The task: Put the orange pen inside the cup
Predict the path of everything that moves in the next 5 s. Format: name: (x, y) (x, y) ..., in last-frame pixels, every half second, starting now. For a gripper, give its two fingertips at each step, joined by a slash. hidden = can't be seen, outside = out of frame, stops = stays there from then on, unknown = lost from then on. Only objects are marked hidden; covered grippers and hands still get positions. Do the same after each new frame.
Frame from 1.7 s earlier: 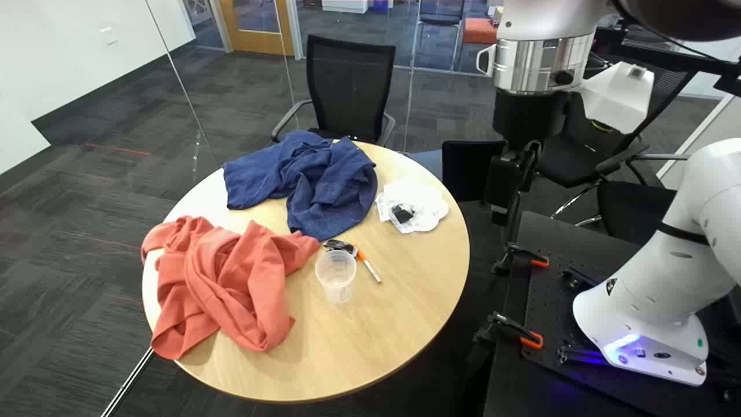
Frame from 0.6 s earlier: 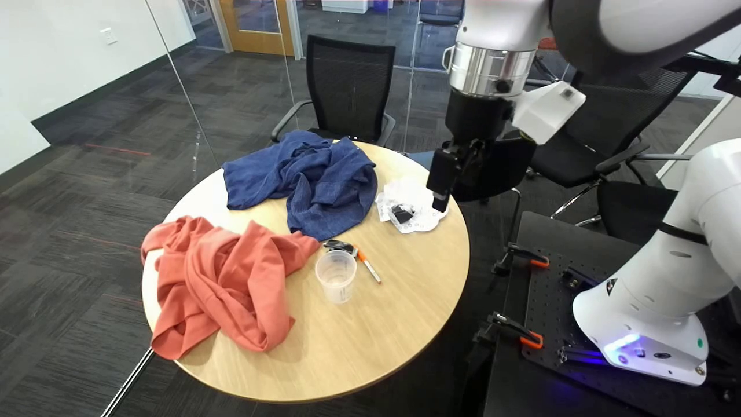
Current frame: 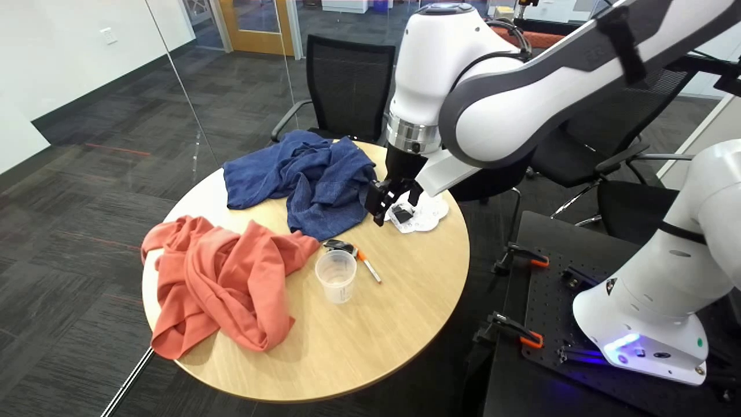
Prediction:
orange pen: (368, 265) (368, 265) (368, 265) (368, 265) (368, 265) (368, 265) (368, 265) (368, 265) (369, 263) (370, 260) (369, 246)
gripper: (410, 203)/(379, 221) (398, 217)/(367, 236) (398, 217)/(367, 235) (395, 222)/(366, 239) (387, 235)/(360, 251) (386, 244)/(360, 260) (383, 247)/(358, 263) (383, 248)/(358, 264) (377, 252)/(363, 261) (370, 255)/(366, 258) (368, 242)/(364, 244)

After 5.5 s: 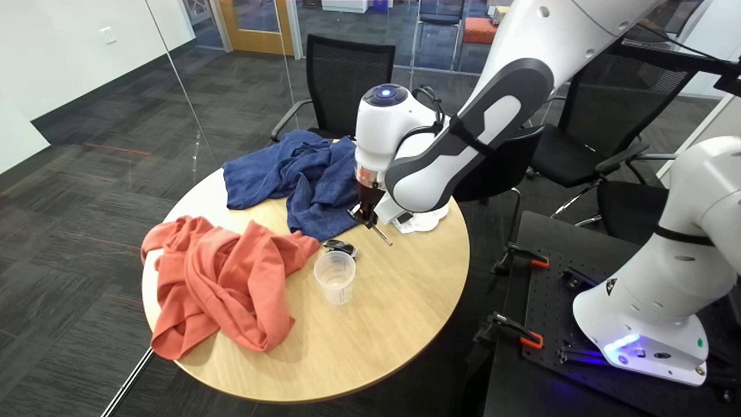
orange pen: (372, 226) (377, 210) (382, 207) (379, 206) (366, 203) (342, 221) (331, 229) (326, 227) (324, 230) (321, 233) (318, 236)
gripper: (371, 222)/(368, 225) (374, 205)/(370, 208) (380, 204)/(376, 207) (378, 203)/(374, 207) (362, 197)/(359, 201) (339, 216)/(338, 220) (322, 226)/(321, 231) (323, 223)/(323, 229) (312, 216)/(313, 221) (309, 221)/(311, 226) (313, 232)/(314, 236)

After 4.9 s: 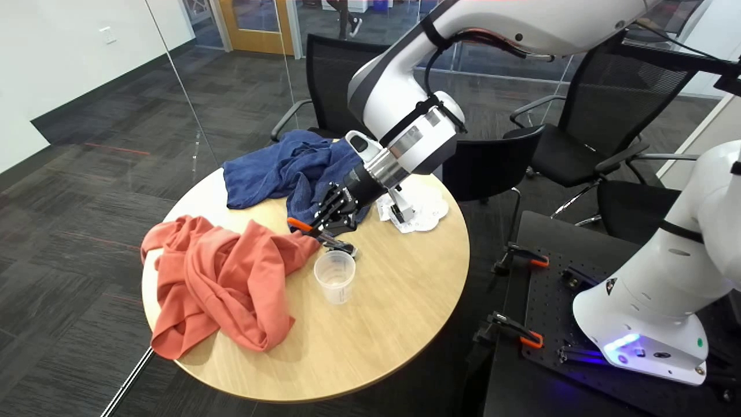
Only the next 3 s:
orange pen: (318, 235) (319, 244) (320, 253) (325, 261) (330, 275) stops
gripper: (312, 230)/(314, 235) (313, 241)/(314, 246) (318, 252)/(319, 257) (323, 260)/(324, 264) (326, 263)/(329, 271) (319, 250)/(325, 275) (311, 227)/(319, 259)

